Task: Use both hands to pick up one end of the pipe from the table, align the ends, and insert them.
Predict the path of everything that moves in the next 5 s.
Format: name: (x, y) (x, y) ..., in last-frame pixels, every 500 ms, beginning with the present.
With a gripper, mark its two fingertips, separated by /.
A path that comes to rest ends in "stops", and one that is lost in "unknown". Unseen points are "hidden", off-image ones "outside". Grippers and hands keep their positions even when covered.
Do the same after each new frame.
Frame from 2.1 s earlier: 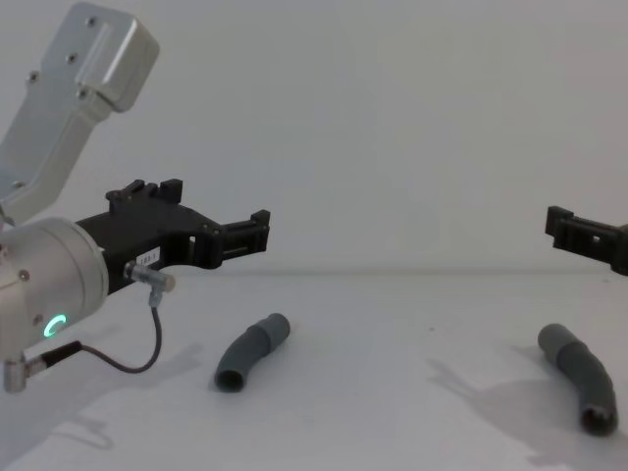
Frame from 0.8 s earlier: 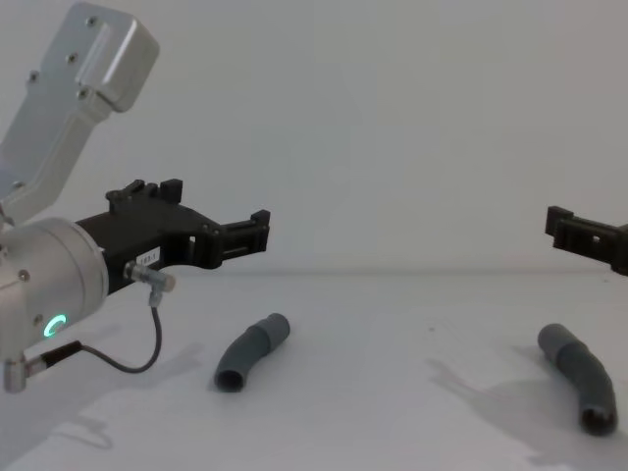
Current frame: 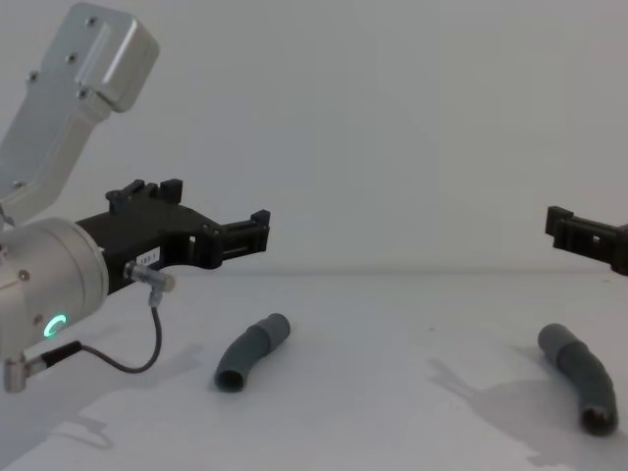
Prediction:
left gripper: (263, 218)/(174, 186) (263, 218)/(174, 186) (263, 218)/(174, 186) (261, 213)/(174, 185) (258, 208)/(175, 183) (254, 226)/(176, 204) (262, 256)/(188, 233) (267, 287)/(196, 264) (273, 301)/(203, 280) (283, 318)/(213, 297) (285, 331)/(217, 311)

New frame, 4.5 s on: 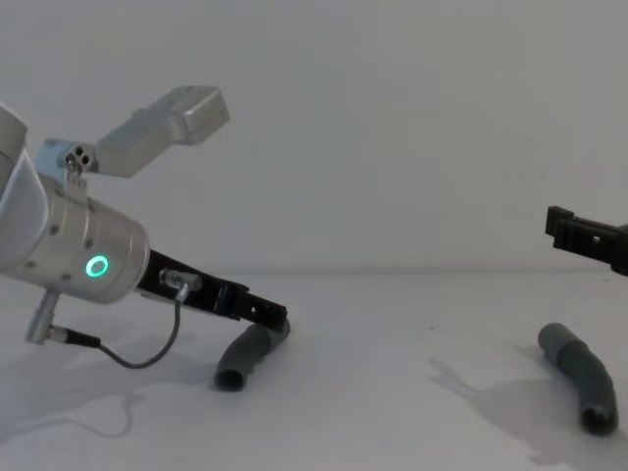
left gripper: (283, 318)/(213, 297) (285, 331)/(217, 311) (287, 344)/(221, 324) (285, 343)/(226, 325) (276, 341)/(236, 329) (265, 339)/(246, 332) stops
right gripper: (553, 215)/(626, 194) (553, 215)/(626, 194) (553, 215)/(626, 194) (553, 215)/(626, 194) (553, 215)/(626, 194) (553, 215)/(626, 194) (553, 218)/(626, 198) (548, 233)/(626, 219) (541, 249)/(624, 239) (525, 271)/(611, 260) (526, 296)/(611, 285)

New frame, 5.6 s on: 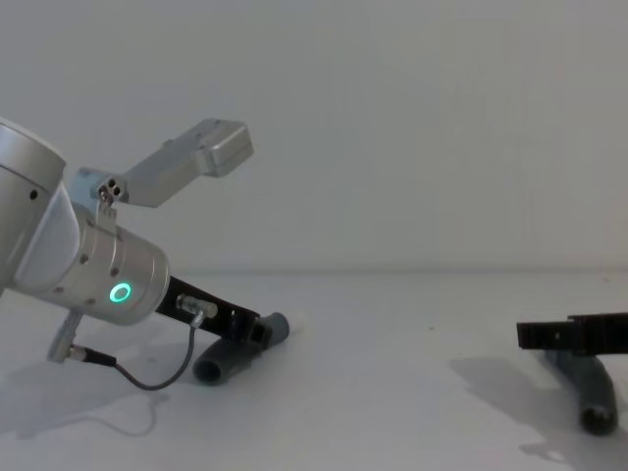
gray corrugated pipe: (583, 375) (583, 375) (583, 375) (583, 375) (583, 375) (583, 375) (583, 375) (576, 375) (570, 375) stops
right gripper: (523, 336)/(608, 325) (524, 348)/(609, 336) (524, 358)/(609, 346) (523, 362)/(608, 349) (524, 365)/(609, 351) (526, 360)/(610, 346) (530, 357)/(606, 344) (544, 354)/(592, 346) (554, 353)/(582, 346) stops

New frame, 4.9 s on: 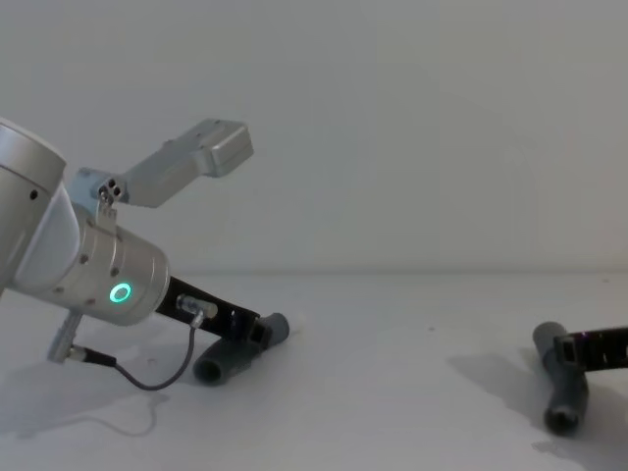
right gripper: (560, 350)/(575, 346) (540, 356)/(597, 347) (526, 359)/(610, 345) (522, 368)/(606, 352) (517, 382)/(595, 364) (528, 379)/(578, 365) (541, 378)/(566, 367) stops

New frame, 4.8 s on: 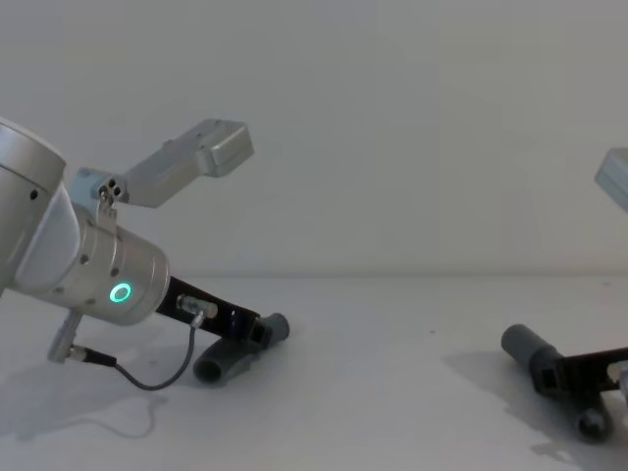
gray corrugated pipe with white connector: (245, 346) (245, 346) (248, 344) (277, 317) (305, 273) (319, 238) (330, 210) (348, 177) (371, 176) (394, 184) (403, 189)
gray corrugated pipe: (560, 378) (560, 378) (560, 378) (560, 378) (560, 377) (567, 370) (576, 327) (600, 284) (613, 255) (622, 229) (619, 204)
left gripper: (265, 339)/(246, 332) (265, 339)/(246, 332) (267, 336)/(249, 329) (295, 313)/(277, 304) (322, 273)/(304, 256) (335, 241)/(318, 219) (343, 216)/(328, 188) (359, 187)/(345, 154) (381, 189)/(369, 152) (404, 197)/(394, 157) (413, 204)/(404, 163)
right gripper: (541, 380)/(566, 369) (541, 380)/(566, 369) (541, 380)/(566, 369) (541, 380)/(566, 369) (541, 379)/(566, 367) (545, 376)/(572, 354) (552, 336)/(579, 307) (577, 294)/(598, 261) (603, 270)/(614, 233) (626, 251)/(626, 209) (626, 224)/(626, 183)

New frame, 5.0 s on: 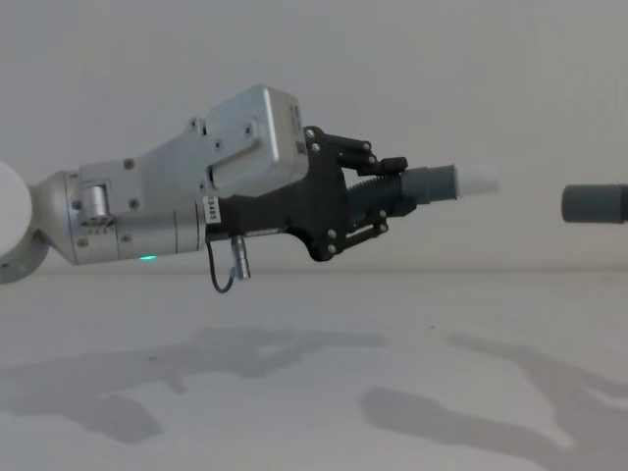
gray corrugated pipe: (619, 204) (610, 192) (599, 184) (589, 181) (582, 181) (585, 176) (588, 173) (589, 174) (586, 176) (584, 174) (583, 171)
right gripper: (626, 224)/(626, 183) (603, 211)/(608, 170) (587, 202)/(592, 160) (573, 201)/(578, 157) (566, 201)/(571, 156) (569, 197)/(573, 152) (571, 194)/(576, 149) (570, 195)/(576, 151) (567, 197)/(574, 153) (565, 193)/(573, 150) (563, 189)/(573, 147)

